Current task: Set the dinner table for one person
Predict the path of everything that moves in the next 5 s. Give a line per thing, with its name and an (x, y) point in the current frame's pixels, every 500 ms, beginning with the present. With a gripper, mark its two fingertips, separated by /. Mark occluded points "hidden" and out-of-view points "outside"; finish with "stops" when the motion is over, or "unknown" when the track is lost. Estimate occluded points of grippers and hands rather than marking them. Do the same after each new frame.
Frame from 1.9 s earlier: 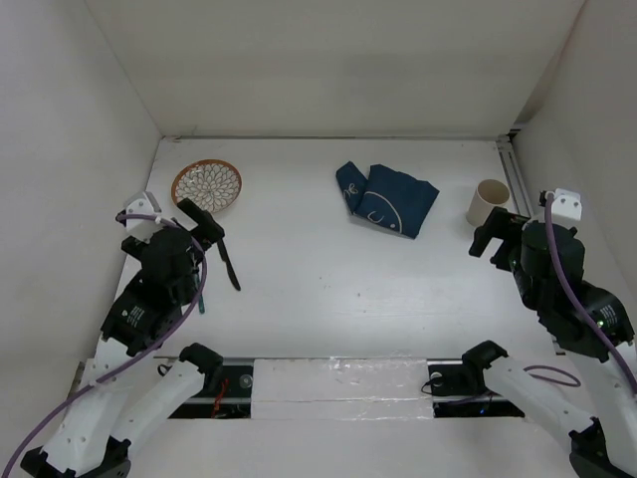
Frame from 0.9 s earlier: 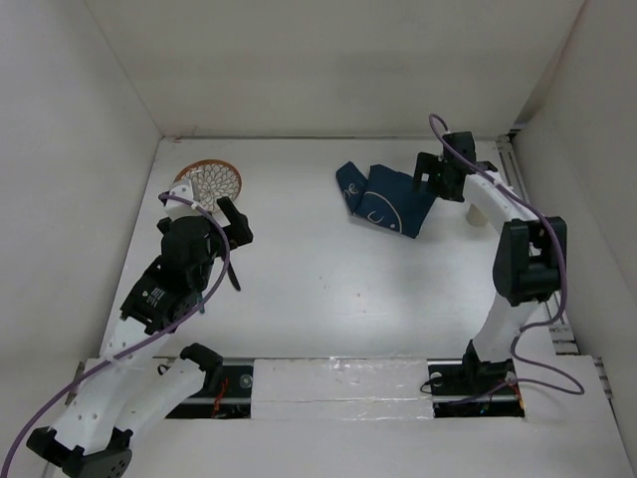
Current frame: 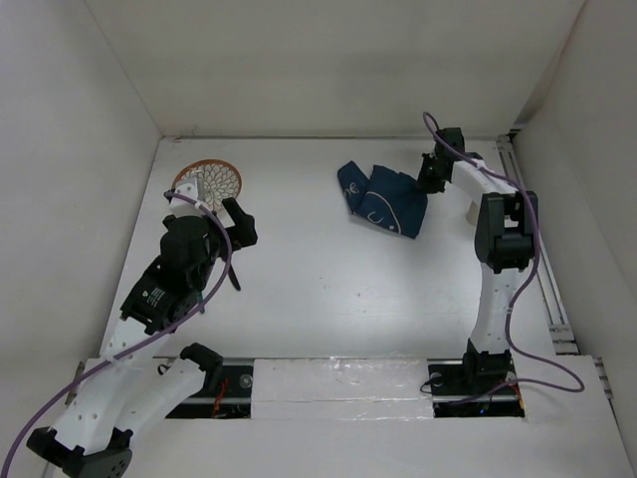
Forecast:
blue cloth placemat: (384, 199) (352, 213) (337, 233) (336, 239) (341, 237) (343, 237) (343, 237) (344, 224) (362, 172) (322, 203) (320, 211)
robot's right gripper: (416, 191)/(416, 191) (359, 179)/(359, 179) (341, 280)/(350, 264) (349, 300)/(361, 269) (380, 192)/(409, 191) (336, 190)/(351, 177) (329, 219)/(338, 208) (335, 203)/(335, 203) (367, 126)/(367, 126) (302, 267)/(328, 251) (306, 236)/(339, 224)

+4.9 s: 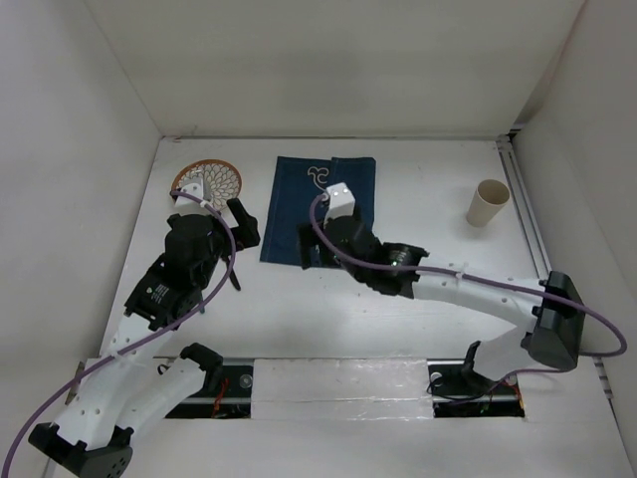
blue cloth placemat: (320, 211) (320, 211) (320, 211) (320, 211) (337, 210) (341, 210) stops
robot's left gripper: (215, 227)/(254, 218) (216, 227)/(254, 219) (216, 227)/(254, 219) (215, 227)/(254, 218) (215, 227)/(254, 219) (217, 228)/(255, 219) (284, 231)/(313, 218) (302, 224)/(329, 210) (300, 224)/(327, 207) (298, 224)/(324, 206) (293, 224)/(319, 206)
robot's right gripper: (299, 244)/(332, 232) (314, 252)/(335, 242) (313, 252)/(325, 246) (320, 248)/(320, 248) (384, 216)/(384, 216) (429, 215)/(450, 224) (381, 198)/(404, 199) (341, 194)/(359, 191) (333, 198)/(351, 197) (391, 193)/(411, 196) (347, 195)/(369, 193)

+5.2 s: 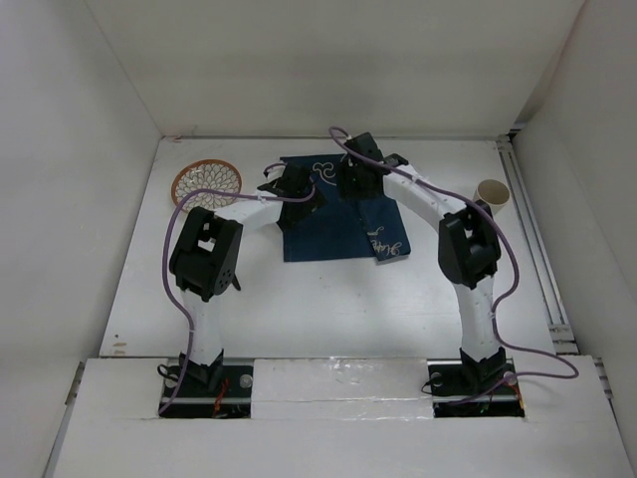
robot's left gripper: (294, 224)/(320, 206) (294, 224)/(320, 206) (294, 224)/(320, 207) (294, 224)/(320, 206) (293, 224)/(319, 206) (285, 222)/(310, 204) (276, 221)/(301, 202) (278, 221)/(303, 202) (278, 220)/(304, 202) (277, 202)/(303, 183) (149, 159)/(167, 125)
robot's right gripper: (343, 200)/(363, 197) (345, 203)/(357, 201) (352, 202)/(359, 200) (358, 200)/(358, 200) (422, 183)/(429, 184) (387, 167)/(415, 167) (385, 201)/(411, 201) (381, 194)/(406, 195) (381, 196)/(406, 196) (386, 188)/(412, 188) (373, 163)/(410, 154)

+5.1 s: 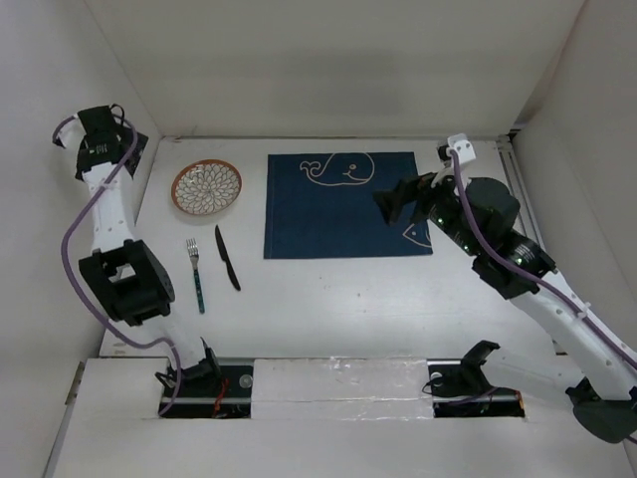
patterned plate with brown rim: (206, 187) (206, 187) (210, 184) (233, 166) (289, 140) (338, 168) (341, 189) (343, 191) (346, 197) stops
robot's left gripper: (125, 181)/(140, 147) (157, 217)/(174, 192) (183, 210)/(187, 204) (208, 183)/(208, 182) (258, 148)/(259, 147) (308, 172)/(309, 171) (316, 197)/(316, 197) (317, 198)/(318, 198) (318, 205)/(327, 197) (293, 185)/(315, 165) (246, 193)/(278, 175)
robot's right gripper: (372, 191)/(405, 178) (355, 214)/(384, 197) (350, 218)/(377, 200) (349, 222)/(376, 205) (353, 221)/(381, 205) (386, 229)/(416, 213) (392, 233)/(423, 218) (387, 238)/(417, 224) (385, 238)/(416, 225) (417, 207)/(453, 212) (504, 192)/(534, 215)

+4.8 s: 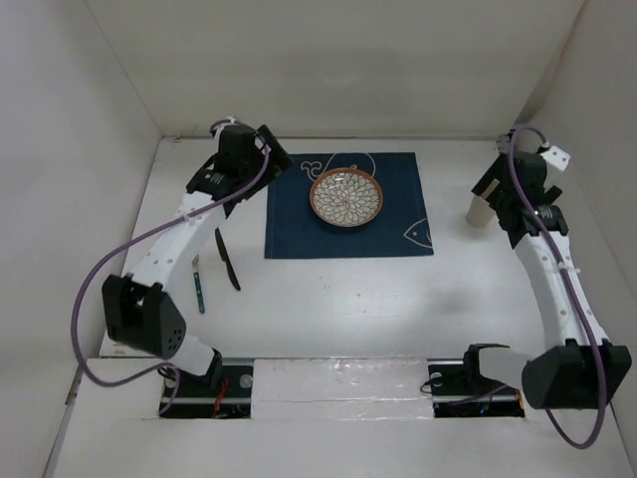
beige cup: (488, 202) (488, 202) (453, 158) (420, 153) (410, 150) stops
robot's left gripper: (262, 180)/(291, 159) (230, 209)/(267, 198) (235, 219)/(271, 210) (228, 218)/(265, 209) (228, 219)/(265, 211) (226, 219)/(263, 210) (204, 226)/(239, 207) (221, 261)/(251, 241) (220, 274)/(243, 256) (235, 259)/(236, 258) (238, 258)/(239, 257)
robot's right gripper: (488, 186)/(520, 207) (491, 203)/(515, 222) (471, 178)/(473, 180) (431, 154)/(433, 155) (422, 153)/(425, 154) (399, 135)/(426, 144) (412, 83)/(448, 90) (379, 186)/(410, 187) (366, 192)/(397, 190) (364, 192)/(395, 189) (370, 187)/(401, 184)

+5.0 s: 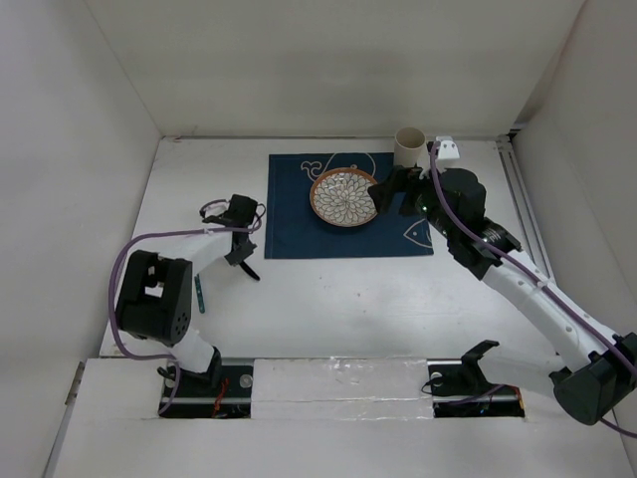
black knife: (235, 255) (300, 205) (377, 210) (401, 215) (407, 212) stops
robot's left gripper: (238, 258)/(239, 257) (286, 207)/(287, 207) (381, 214)/(383, 214) (405, 218)/(406, 217) (410, 217)/(411, 217) (407, 217)/(409, 217) (404, 218)/(413, 215) (381, 180)/(415, 171) (175, 251)/(194, 222) (184, 290)/(201, 261) (196, 283)/(206, 269)
robot's right gripper: (370, 187)/(401, 184) (385, 180)/(417, 181) (423, 176)/(456, 182) (431, 185)/(465, 192) (433, 190)/(468, 196) (432, 193)/(466, 200) (431, 194)/(465, 200) (438, 196)/(471, 200) (393, 209)/(422, 209) (380, 208)/(407, 207) (379, 207)/(406, 206)

